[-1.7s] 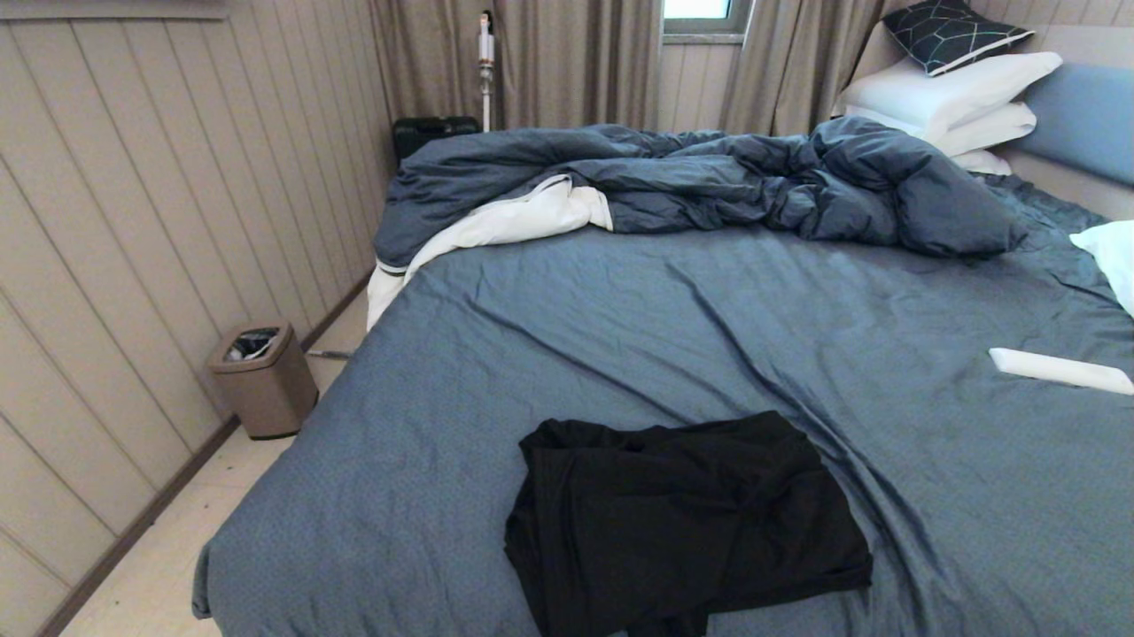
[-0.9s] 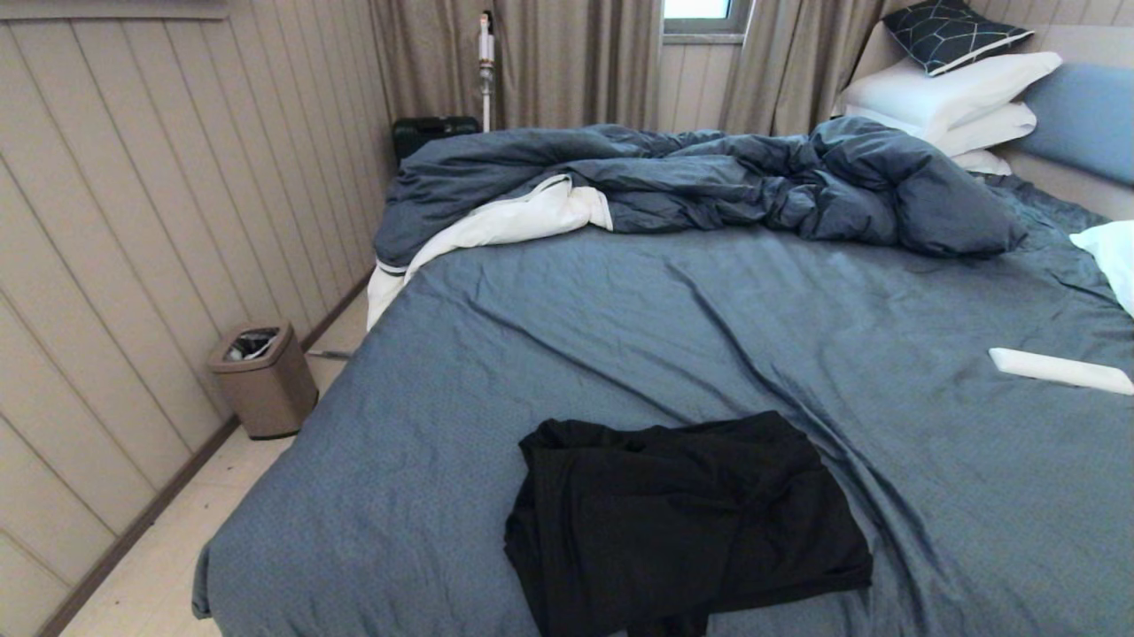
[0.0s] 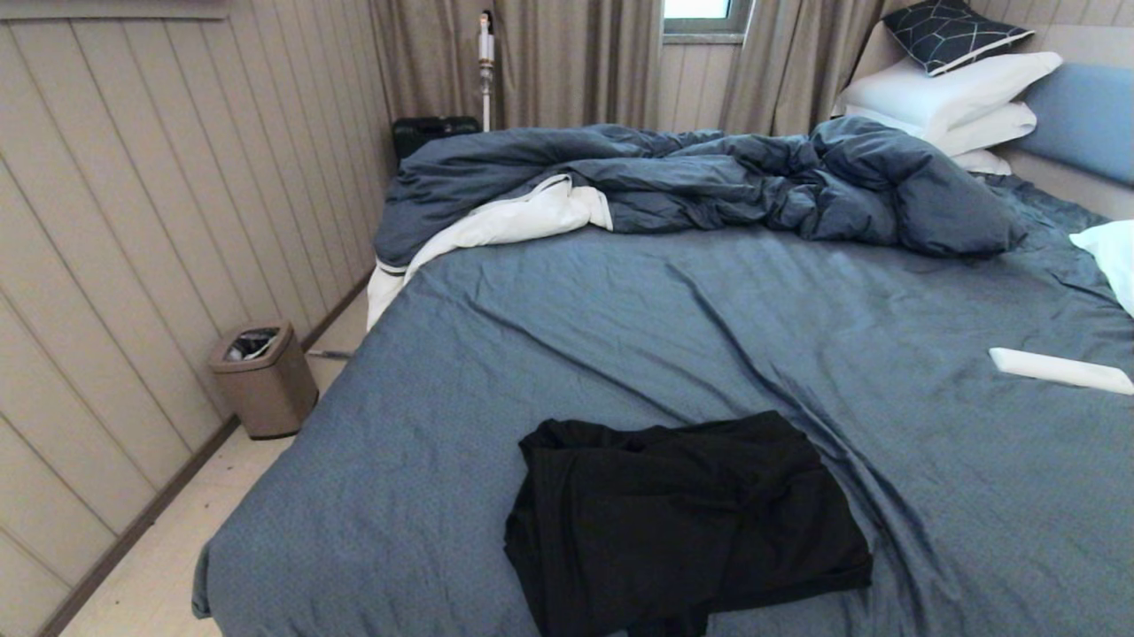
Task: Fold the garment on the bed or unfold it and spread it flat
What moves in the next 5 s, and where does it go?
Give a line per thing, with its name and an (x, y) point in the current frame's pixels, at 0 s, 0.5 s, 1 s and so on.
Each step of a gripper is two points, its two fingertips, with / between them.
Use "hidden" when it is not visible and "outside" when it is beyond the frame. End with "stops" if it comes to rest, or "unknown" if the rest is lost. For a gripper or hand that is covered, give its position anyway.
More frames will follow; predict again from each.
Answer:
black garment: (686, 524) (686, 524) (686, 524) (686, 524) (686, 524) (686, 524) (687, 523) (689, 514) (713, 505) (754, 498) (790, 500)
robot's right gripper: outside (1006, 366)/(1010, 366) (747, 453)/(763, 446) (643, 527)/(699, 482) (574, 520)/(647, 467) (563, 521)/(638, 467) (600, 489)/(612, 481) (654, 414)/(657, 413) (791, 341)/(794, 341) (980, 350)/(983, 350) (1087, 378)/(1091, 378)

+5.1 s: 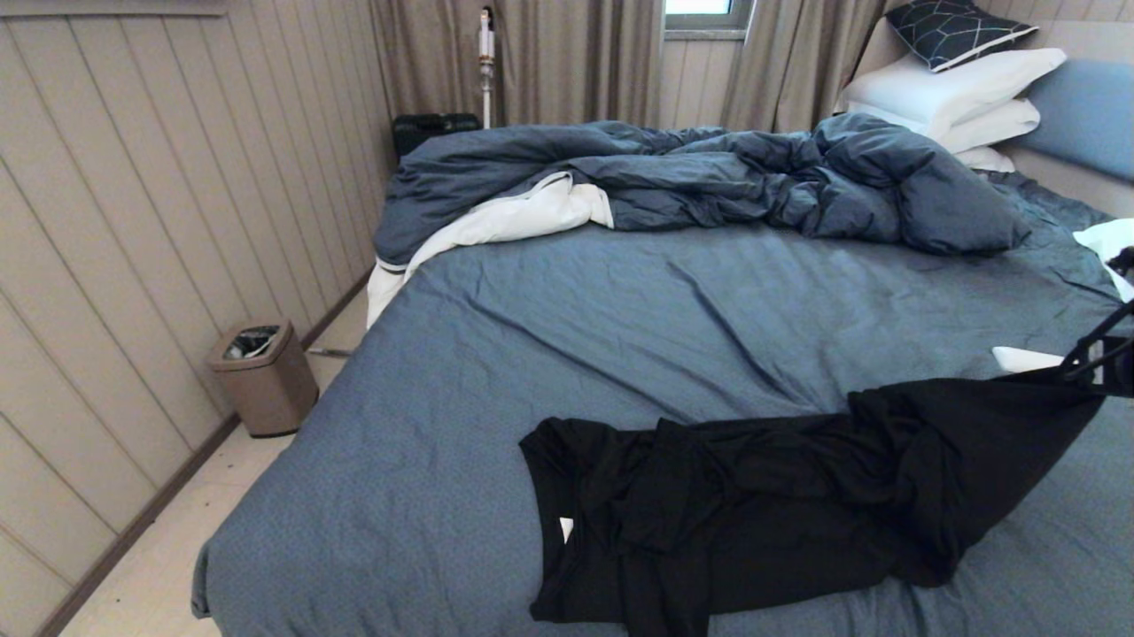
black garment: (799, 501) (825, 503) (817, 511) (817, 511) (817, 511) (817, 511) (817, 511) (817, 511) (818, 511) (826, 512) (837, 514)
robot's right gripper: (1097, 385)/(1101, 385) (1130, 407)/outside (1113, 429)/outside (1082, 412)/outside (1038, 414)/(1041, 414) (949, 411)/(999, 414) (925, 420)/(1005, 425) (977, 436)/(982, 437) (1038, 438)/(1042, 439) (1131, 493)/outside outside

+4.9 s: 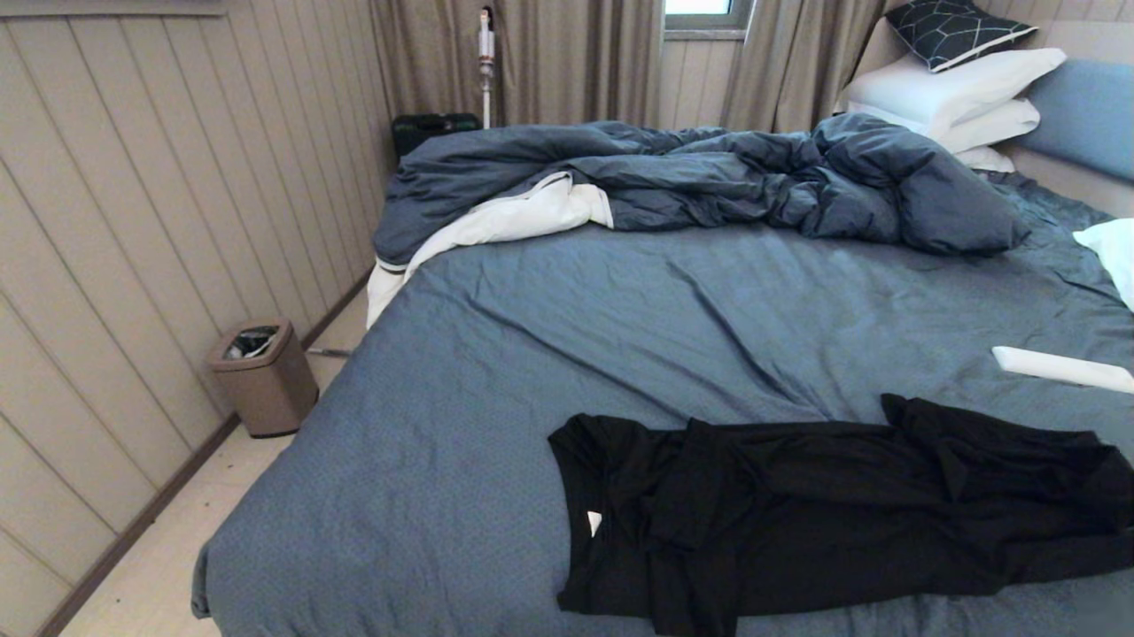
robot's left gripper: outside outside outside outside outside outside outside outside (214, 574)/(216, 574) (449, 454)/(500, 459) (534, 470)/(609, 481)
robot's right gripper: outside outside outside outside outside outside outside (1105, 436)/(1108, 437) (1027, 408)/(1030, 409) (976, 366)/(978, 367) (950, 360)/(953, 361)

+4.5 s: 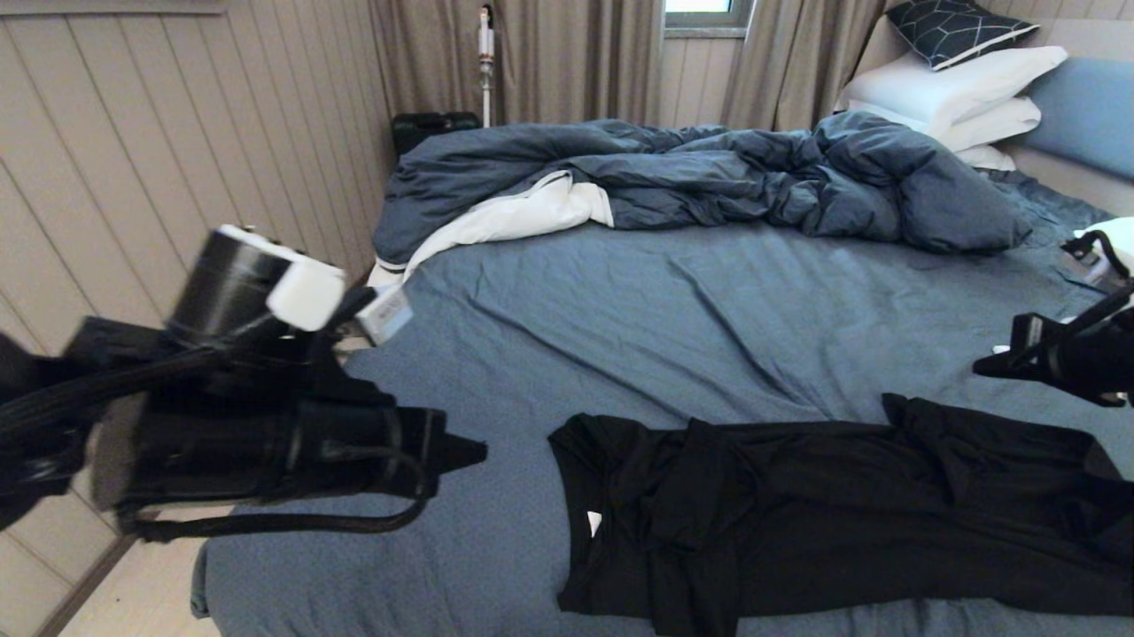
black garment: (856, 517) (856, 517) (856, 517) (856, 517) (856, 517) (822, 514) (762, 519) (736, 522) stops
robot's left gripper: (437, 453)/(485, 459) (532, 469)/(606, 479) (534, 478)/(613, 492) (562, 492)/(623, 505) (594, 497)/(597, 497) (537, 466)/(540, 466) (446, 497)/(449, 497) (440, 481)/(443, 481) (410, 476)/(463, 480) (403, 428)/(470, 433) (503, 461)/(505, 461)
robot's right gripper: (978, 368)/(980, 368) (951, 359)/(953, 360) (945, 365)/(948, 365) stops

